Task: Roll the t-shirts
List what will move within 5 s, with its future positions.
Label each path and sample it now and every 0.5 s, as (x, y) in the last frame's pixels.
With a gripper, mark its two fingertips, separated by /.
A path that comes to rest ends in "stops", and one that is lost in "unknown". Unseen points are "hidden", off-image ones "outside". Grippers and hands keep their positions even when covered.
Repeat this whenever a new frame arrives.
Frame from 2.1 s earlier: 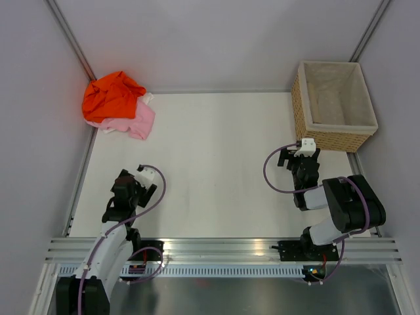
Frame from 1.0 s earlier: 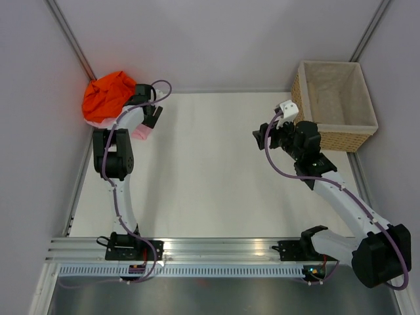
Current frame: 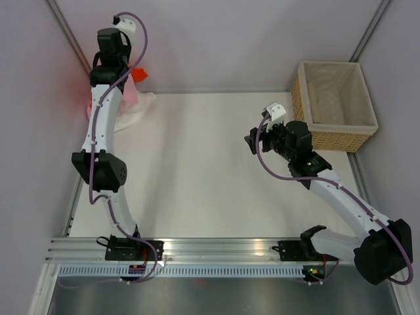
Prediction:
pink t-shirt: (117, 91) (112, 98) (135, 144) (137, 149) (137, 149) (137, 147) (145, 144) (175, 151) (195, 163) (200, 176) (198, 174)
orange t-shirt: (114, 85) (126, 106) (123, 108) stops
white t-shirt: (126, 112) (126, 108) (129, 100) (129, 100) (129, 100) (129, 100) (129, 100) hidden hidden (129, 100) (129, 100)
robot's left gripper: (116, 55)/(116, 55) (80, 6)/(80, 6) (142, 20)/(142, 20) (155, 103)/(174, 117) (152, 167)/(166, 179) (162, 175)/(162, 175) (152, 110)/(152, 110) (154, 80)/(154, 80) (185, 114)/(185, 114) (177, 141)/(189, 153) (185, 181)/(191, 191)
robot's right gripper: (245, 137)/(261, 127) (241, 137)/(257, 126) (236, 138)/(251, 126) (236, 139)/(251, 127) (234, 144)/(248, 134) (234, 146)/(248, 136) (232, 139)/(246, 128) (230, 133)/(243, 121) (227, 135)/(241, 123) (218, 147)/(231, 139) (214, 149)/(225, 143)

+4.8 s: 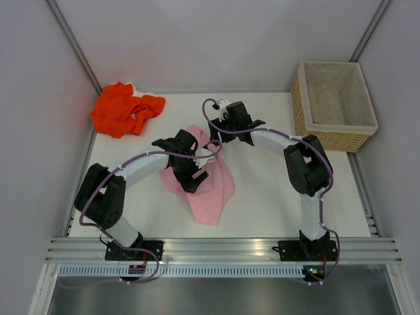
pink t-shirt: (200, 176) (195, 172) (189, 165) (185, 152) (188, 150) (190, 150) (190, 150) (191, 150) (191, 149) (192, 145) (196, 134)
robot's left gripper: (186, 176)/(195, 191) (190, 182)/(190, 182) (173, 152)/(173, 152) (163, 121)/(166, 124) (159, 128)/(171, 134) (154, 150)/(164, 157) (143, 148)/(154, 158) (145, 154)/(145, 154) (135, 141)/(147, 150) (147, 154)/(147, 154) (108, 109)/(108, 109)
robot's right gripper: (211, 141)/(223, 135) (218, 148)/(219, 148) (226, 157)/(226, 157) (226, 171)/(226, 171) (223, 170)/(223, 170) (227, 167)/(227, 167) (233, 163)/(233, 163) (236, 161)/(236, 161) (240, 152)/(240, 152) (242, 153)/(242, 153) (300, 95)/(300, 95)

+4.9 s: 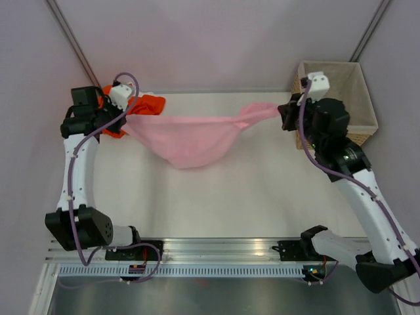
pink t-shirt: (194, 135) (200, 133) (200, 116) (200, 98) (203, 109) (208, 128) (212, 147) (213, 153) (217, 157) stops
robot's left gripper: (126, 121)/(126, 121) (105, 109)/(105, 109) (102, 85)/(102, 85) (93, 65)/(93, 65) (138, 174)/(138, 175) (136, 185)/(138, 188) (140, 181)/(148, 194) (142, 185)/(147, 194) (143, 191)/(143, 191) (140, 194)/(140, 194) (142, 179)/(142, 179)
robot's right gripper: (279, 107)/(279, 107) (301, 100)/(301, 100) (271, 61)/(271, 61) (309, 38)/(309, 38) (278, 165)/(278, 165) (281, 177)/(281, 177) (279, 180)/(292, 189) (275, 191)/(277, 193) (282, 184)/(282, 184) (283, 191)/(283, 191) (276, 175)/(276, 175)

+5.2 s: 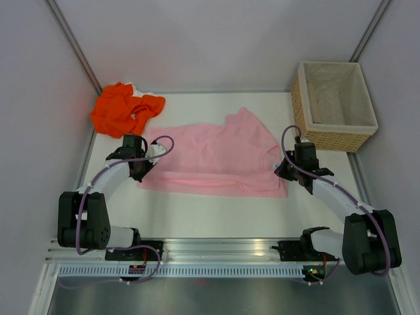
pink t-shirt: (215, 158) (214, 157) (214, 156) (214, 156) (213, 154) (213, 154) (213, 154) (213, 161) (213, 173) (213, 180) (213, 181)
robot's left gripper: (141, 175)/(141, 175) (140, 172)/(142, 174) (135, 155)/(141, 159) (150, 173)/(153, 175) (151, 165)/(154, 167) (141, 146)/(154, 154) (133, 174)/(147, 178) (143, 182)/(143, 182) (136, 201)/(136, 201) (124, 178)/(137, 184) (133, 147)/(144, 149)
robot's right gripper: (276, 171)/(276, 171) (273, 165)/(273, 165) (273, 159)/(280, 161) (277, 167)/(277, 167) (272, 172)/(272, 172) (274, 160)/(283, 163) (273, 180)/(283, 184) (278, 183)/(278, 183) (283, 192)/(284, 192) (284, 164)/(294, 169) (238, 123)/(250, 122)

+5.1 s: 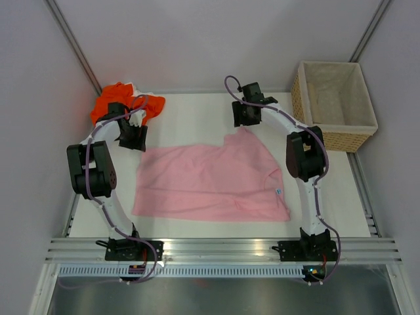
pink t-shirt: (213, 181) (213, 181) (213, 181) (211, 187) (211, 194) stops
robot's left gripper: (135, 148)/(146, 150) (142, 147)/(148, 148) (146, 150)/(146, 150) (142, 163)/(142, 163) (142, 184)/(142, 184) (142, 186)/(148, 190) (142, 179)/(146, 180) (146, 179)/(146, 179) (143, 174)/(143, 174) (144, 186)/(144, 186) (144, 186)/(144, 186)
robot's right gripper: (236, 125)/(247, 124) (240, 134)/(241, 133) (247, 129)/(247, 129) (262, 162)/(262, 162) (262, 186)/(262, 186) (260, 189)/(263, 189) (263, 190)/(266, 191) (264, 189)/(264, 189) (266, 184)/(266, 184) (262, 185)/(268, 186) (243, 180)/(250, 180)

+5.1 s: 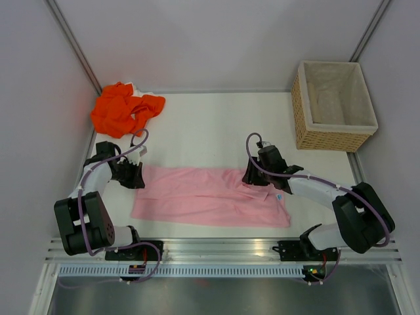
robot's left gripper: (144, 186)/(144, 186) (144, 185)/(144, 185) (143, 182)/(143, 182) (143, 182)/(143, 182) (144, 182)/(144, 182) (143, 181)/(143, 181) (141, 176)/(141, 176) (140, 166)/(152, 174) (221, 181)/(225, 196) (241, 188)/(246, 200) (246, 199)/(246, 199)
robot's right gripper: (243, 179)/(250, 180) (242, 177)/(242, 177) (240, 191)/(240, 191) (233, 204)/(241, 204) (261, 189)/(273, 193) (262, 193)/(262, 193) (270, 197)/(270, 197) (266, 199)/(271, 201) (267, 194)/(271, 196) (269, 199)/(269, 199) (272, 200)/(272, 201)

